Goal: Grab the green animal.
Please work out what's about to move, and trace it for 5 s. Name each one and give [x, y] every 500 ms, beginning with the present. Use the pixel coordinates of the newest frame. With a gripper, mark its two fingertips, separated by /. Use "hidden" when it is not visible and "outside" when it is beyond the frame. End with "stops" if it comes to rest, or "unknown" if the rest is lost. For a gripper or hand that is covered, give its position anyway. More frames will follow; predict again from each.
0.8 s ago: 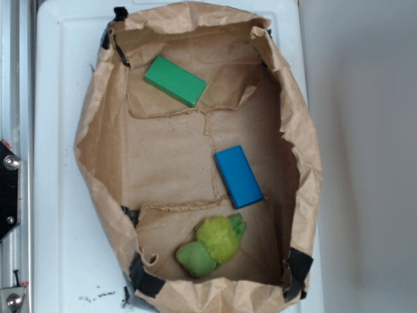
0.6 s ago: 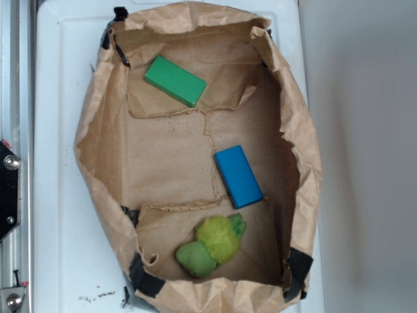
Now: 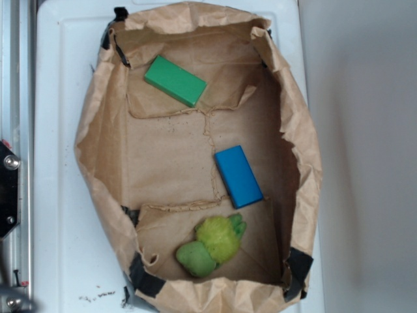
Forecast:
black robot gripper: outside [179, 242]/[162, 139] [262, 198]/[225, 130] [224, 220]/[185, 154] [208, 228]/[169, 162] [211, 254]/[179, 191] [211, 260]/[181, 197] [219, 261]/[191, 204] [227, 263]/[202, 211] [227, 264]/[206, 217] [221, 262]/[208, 224]

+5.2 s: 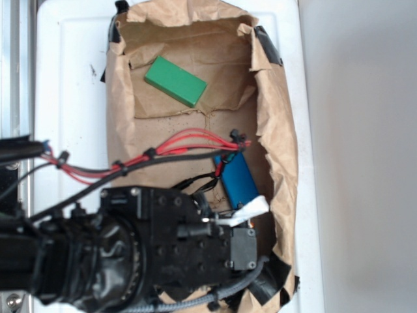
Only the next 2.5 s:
green plush animal: hidden hidden [236, 204] [222, 182] [210, 171] [197, 149]
blue rectangular block: [237, 178] [237, 178] hidden hidden [236, 153] [236, 153]
black robot gripper: [219, 260]/[210, 228] [232, 250]/[223, 221] [247, 222]/[235, 190] [231, 204]/[219, 165] [215, 196]/[207, 153] [194, 181]/[193, 130]

